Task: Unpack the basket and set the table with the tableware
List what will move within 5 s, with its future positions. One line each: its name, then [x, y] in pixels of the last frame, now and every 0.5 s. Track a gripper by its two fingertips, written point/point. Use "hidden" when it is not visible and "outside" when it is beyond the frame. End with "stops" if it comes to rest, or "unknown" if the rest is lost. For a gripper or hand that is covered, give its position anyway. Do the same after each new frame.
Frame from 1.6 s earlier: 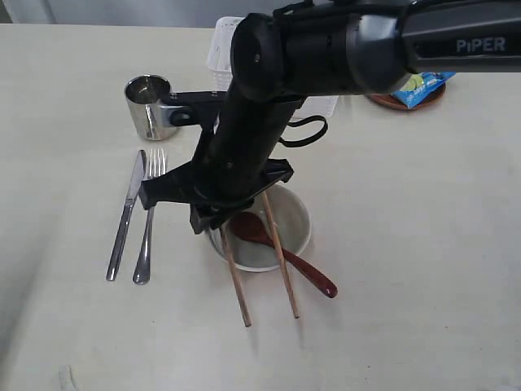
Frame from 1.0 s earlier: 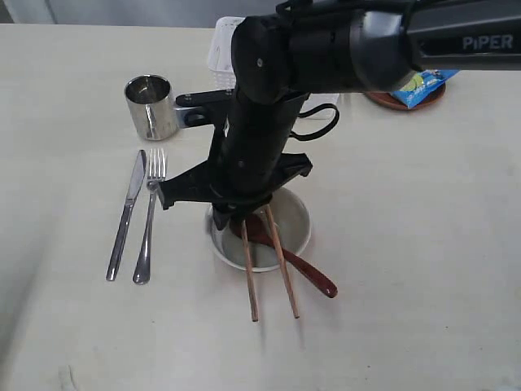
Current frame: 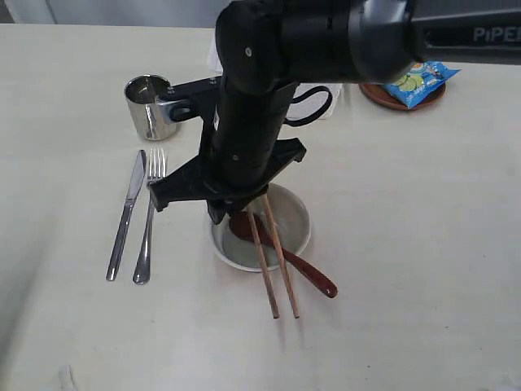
wooden chopstick: [254, 231] [259, 230] [263, 228] [268, 226] stops
white plastic basket: [278, 68] [278, 68] [278, 68] [278, 68] [278, 68] [278, 68] [278, 68] hidden hidden [514, 16] [507, 61]
robot's right gripper: [216, 216]/[231, 211] [220, 232]/[234, 226] [233, 224]/[247, 218] [238, 214]/[253, 208] [289, 115]/[304, 110] [374, 32]/[397, 30] [283, 27]/[304, 6] [272, 97]/[283, 76] [286, 31]/[286, 30] outside [486, 76]/[488, 77]

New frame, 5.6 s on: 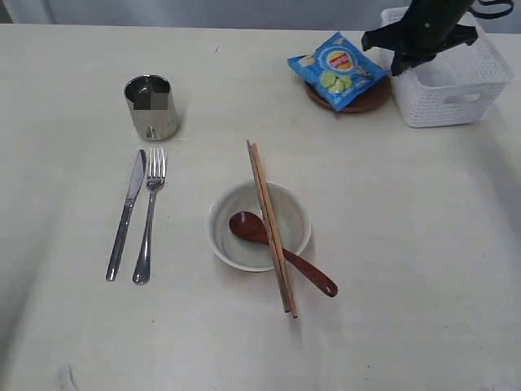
white plastic basket: [445, 71] [390, 84] [365, 94] [381, 91] [379, 91] [374, 92] stops
blue bag of chips: [338, 71] [279, 78] [247, 83] stops
brown wooden plate: [348, 87] [288, 95] [252, 100] stops
robot's right gripper: [387, 78]/[389, 78] [312, 97]/[314, 97] [313, 91]/[315, 91] [330, 88]/[332, 88] [327, 89]/[328, 89] [320, 91]/[321, 91] [300, 55]/[338, 59] outside [427, 17]/[429, 17] outside outside

